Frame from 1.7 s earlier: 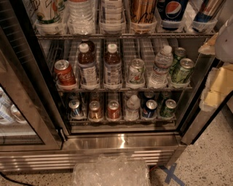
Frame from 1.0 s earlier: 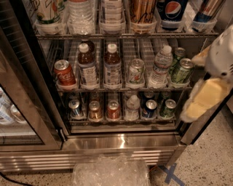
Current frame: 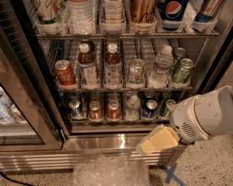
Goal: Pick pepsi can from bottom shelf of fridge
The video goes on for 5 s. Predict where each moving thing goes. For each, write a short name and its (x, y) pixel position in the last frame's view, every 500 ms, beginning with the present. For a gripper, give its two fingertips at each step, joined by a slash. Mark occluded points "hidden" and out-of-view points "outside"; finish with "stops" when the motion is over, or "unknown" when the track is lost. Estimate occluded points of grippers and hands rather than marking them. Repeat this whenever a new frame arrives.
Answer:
robot gripper: (139, 150)/(169, 108) (125, 159)/(159, 127) (111, 167)/(149, 146) (100, 171)/(140, 161) (100, 166)/(138, 163) (102, 160)/(138, 161) (104, 154)/(136, 159) (103, 151)/(131, 158) (96, 152)/(123, 159) (94, 151)/(122, 159) (100, 146)/(128, 158)

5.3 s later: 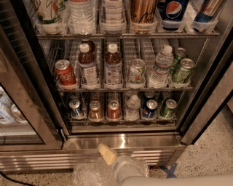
robot gripper: (100, 146)/(129, 158) (109, 141)/(141, 156) (122, 134)/(155, 149) (123, 128)/(158, 139) (122, 125)/(157, 134) (124, 123)/(160, 130) (126, 123)/(163, 126) (130, 124)/(164, 125) (134, 123)/(160, 124) (140, 120)/(154, 121) (139, 117)/(152, 118)

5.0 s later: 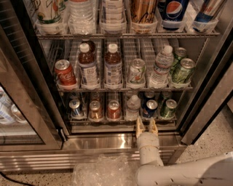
robot gripper: (139, 117)/(152, 118) (137, 113)/(149, 114) (138, 108)/(146, 108) (138, 107)/(146, 107) (138, 106)/(146, 106) (133, 116)/(144, 116) (127, 125)/(141, 125) (126, 132)/(144, 132) (122, 134)/(152, 136) (120, 134)/(156, 137) (121, 131)/(155, 135)

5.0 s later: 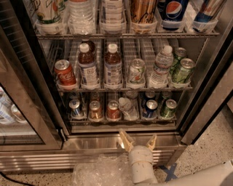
clear water bottle: (129, 109) (129, 109) (128, 109) (128, 109) (128, 109) (127, 110) (126, 111) (129, 133) hidden hidden hidden
clear water bottle: (131, 97) (131, 97) (131, 97) (131, 97) (131, 97) (131, 98) (131, 98) (131, 102) (131, 108) stops
clear bubble wrap: (111, 173) (111, 173) (111, 173) (111, 173) (111, 173) (111, 173) (111, 173) (111, 174) (110, 177) stops
robot gripper: (121, 131)/(155, 135) (126, 121)/(154, 125) (130, 117)/(154, 121) (133, 115)/(156, 120) (137, 113)/(158, 118) (137, 110)/(157, 115) (137, 107)/(157, 112) (140, 106)/(157, 110) (141, 106)/(157, 110) (142, 106)/(159, 110) (144, 106)/(161, 111)

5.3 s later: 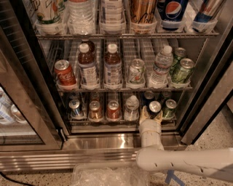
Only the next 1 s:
blue Pepsi can: (153, 110) (157, 112) (160, 117)
blue Pepsi can: (147, 100) (148, 106) (149, 109)
robot gripper: (145, 106)/(162, 111) (147, 110)/(166, 114) (148, 118)/(169, 122)

